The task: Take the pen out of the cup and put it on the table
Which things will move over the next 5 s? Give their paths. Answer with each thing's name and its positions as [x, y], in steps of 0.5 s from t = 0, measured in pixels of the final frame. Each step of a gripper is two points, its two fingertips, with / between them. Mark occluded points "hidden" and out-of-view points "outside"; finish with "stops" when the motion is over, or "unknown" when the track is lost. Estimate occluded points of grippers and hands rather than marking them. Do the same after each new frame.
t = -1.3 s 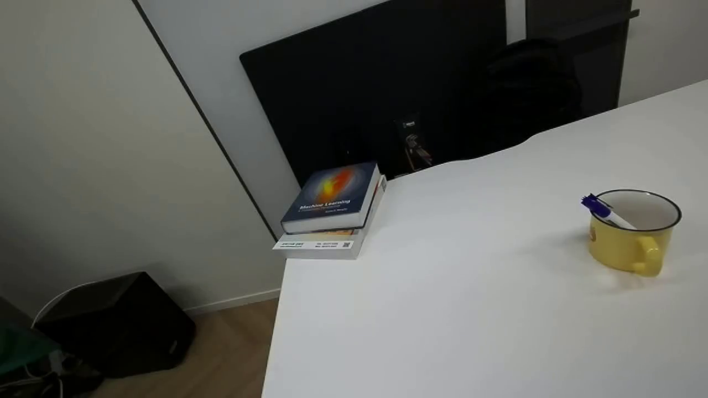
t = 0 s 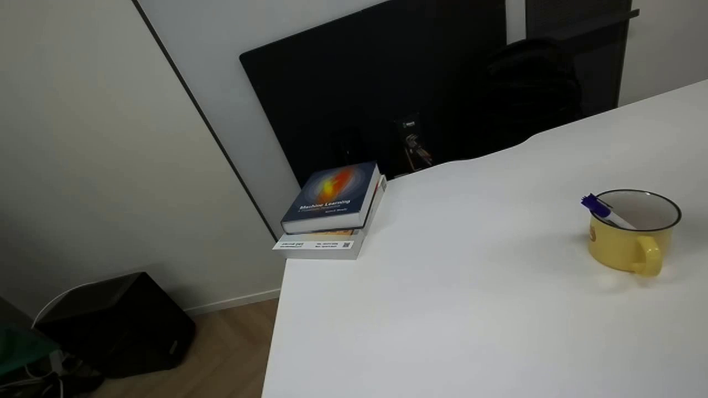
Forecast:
gripper: outside outside [671, 130]/[699, 164] [657, 133]/[689, 167] [663, 138]/[699, 172] [677, 160]/outside [643, 162]/[682, 193] [603, 170]/[636, 200] [593, 172]/[623, 201] [589, 176]/[617, 205] [585, 182]/[612, 211]

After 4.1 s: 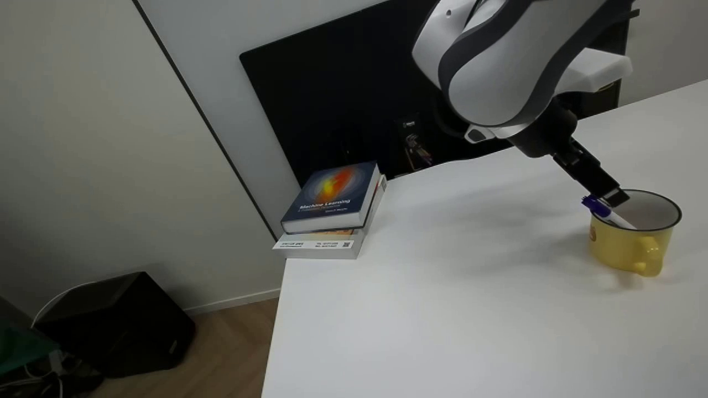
white marker with blue cap: [619, 223] [619, 223] [619, 223] [619, 223] [620, 222] [620, 210] [617, 184] [616, 158] [618, 130] [621, 104] [647, 137]
gripper: [591, 172]/[620, 201] [588, 177]/[616, 206] [584, 183]/[610, 213] [579, 185]/[604, 214] [584, 190]/[601, 210] [594, 196]/[599, 202] [593, 176]/[598, 181] [593, 136]/[596, 141] [598, 90]/[601, 94] [605, 76]/[606, 81] [635, 103]/[635, 111]

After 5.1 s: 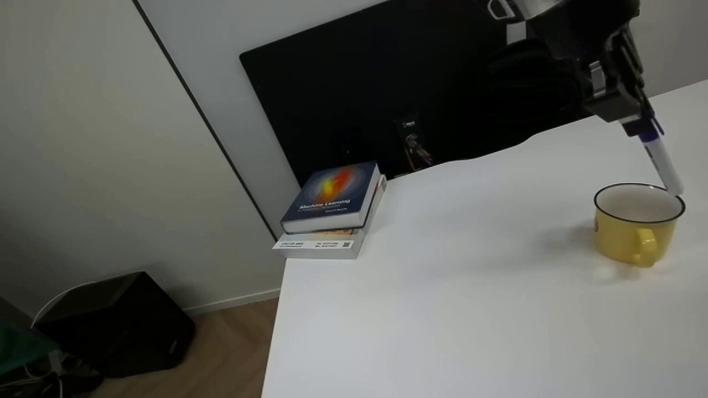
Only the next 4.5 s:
white marker with blue cap: [656, 149] [667, 202] [674, 224] [680, 244] [686, 264] [682, 270] [697, 325] [704, 337] stops
gripper: [641, 119]/[640, 128] [660, 173]/[655, 185] [691, 206]/[683, 215] outside/[707, 236] outside/[700, 242] outside/[703, 243] outside outside outside outside

